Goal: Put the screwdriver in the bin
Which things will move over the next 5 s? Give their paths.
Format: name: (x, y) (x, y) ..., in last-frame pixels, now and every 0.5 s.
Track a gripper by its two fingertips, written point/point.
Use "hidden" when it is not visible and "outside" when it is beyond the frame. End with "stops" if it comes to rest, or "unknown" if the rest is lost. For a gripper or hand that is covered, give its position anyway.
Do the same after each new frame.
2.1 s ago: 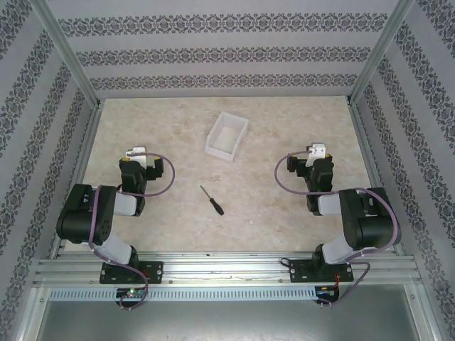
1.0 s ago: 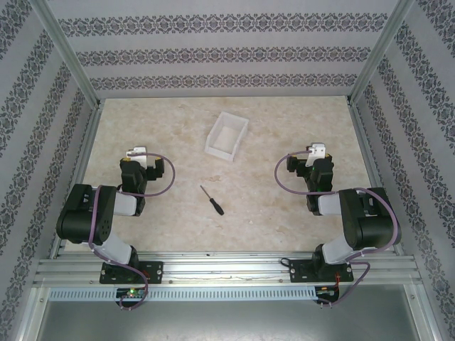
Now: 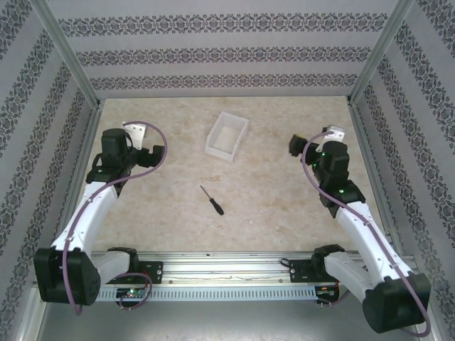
left gripper: (127, 148)/(159, 152) (125, 163)/(155, 174) (126, 168)/(155, 180) stops
right gripper: (295, 142)/(326, 153) (232, 209)/(252, 185) (211, 211)/(232, 190) (210, 211)/(228, 197) (214, 207)/(219, 204) (215, 206)/(220, 203) (218, 189)/(223, 186) (221, 167)/(226, 166) (224, 145)/(230, 146) stops

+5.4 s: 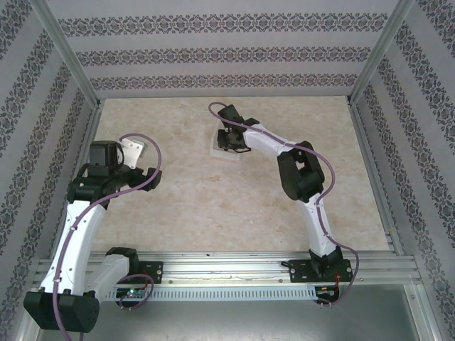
left gripper: (126, 170)/(156, 180) (126, 169)/(157, 179) (127, 168)/(158, 178) (124, 173)/(156, 180) (121, 175)/(153, 178) (123, 171)/(156, 171) (126, 171)/(159, 171) (123, 168)/(156, 166) (123, 165)/(156, 162) (124, 159)/(157, 157) (125, 161)/(158, 159)
right gripper: (222, 143)/(228, 143) (222, 139)/(237, 139) (221, 134)/(247, 135) (239, 148)/(270, 146) (265, 164)/(298, 161) (286, 166)/(323, 167) (298, 164)/(337, 167) (300, 164)/(337, 167) (296, 160)/(331, 161) (295, 155)/(330, 154) (294, 156)/(329, 154)

